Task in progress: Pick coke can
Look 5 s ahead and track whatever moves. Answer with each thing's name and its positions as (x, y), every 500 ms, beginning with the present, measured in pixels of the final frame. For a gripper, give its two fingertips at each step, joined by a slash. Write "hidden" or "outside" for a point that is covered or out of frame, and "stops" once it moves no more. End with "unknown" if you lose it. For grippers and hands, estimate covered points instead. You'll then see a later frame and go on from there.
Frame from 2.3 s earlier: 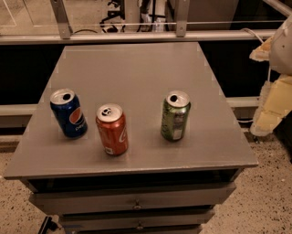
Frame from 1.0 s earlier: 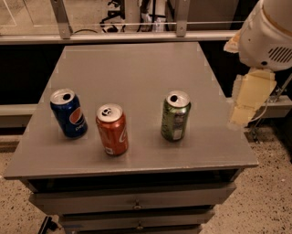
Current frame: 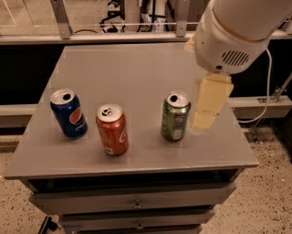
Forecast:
robot gripper: (197, 132)/(187, 48) (174, 144)/(168, 59) (159, 151)/(156, 69) (152, 155)/(150, 75) (154, 158)/(154, 78) (157, 160)/(159, 82) (156, 158)/(161, 81) (152, 157)/(158, 79) (146, 161)/(151, 82) (138, 164)/(143, 84) (130, 162)/(134, 84)

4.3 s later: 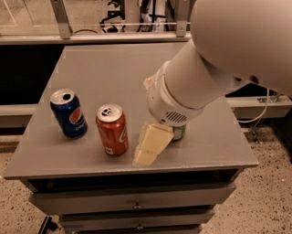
red coke can: (112, 129) (112, 129) (112, 129) (112, 129) (112, 129) (112, 129) (112, 129) (112, 129) (112, 129) (113, 127) (118, 121)
robot gripper: (141, 164)/(146, 84) (133, 163)/(137, 84) (124, 162)/(128, 85) (117, 161)/(122, 87) (115, 163)/(122, 92) (113, 162)/(121, 95) (111, 161)/(121, 95) (110, 159)/(122, 95) (111, 151)/(119, 103) (112, 141)/(118, 110) (117, 134)/(124, 104)

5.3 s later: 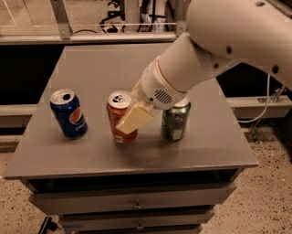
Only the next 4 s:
red coke can: (122, 117) (128, 107) (135, 98) (144, 89) (157, 79) (164, 74) (167, 72) (164, 71) (156, 69)
robot gripper: (121, 130)/(128, 99) (127, 120)/(135, 89) (134, 112)/(142, 80) (142, 103)/(152, 72) (155, 92)/(166, 62) (161, 89)/(173, 58) (165, 86)/(177, 55) (162, 85)/(173, 54) (154, 83)/(165, 52)

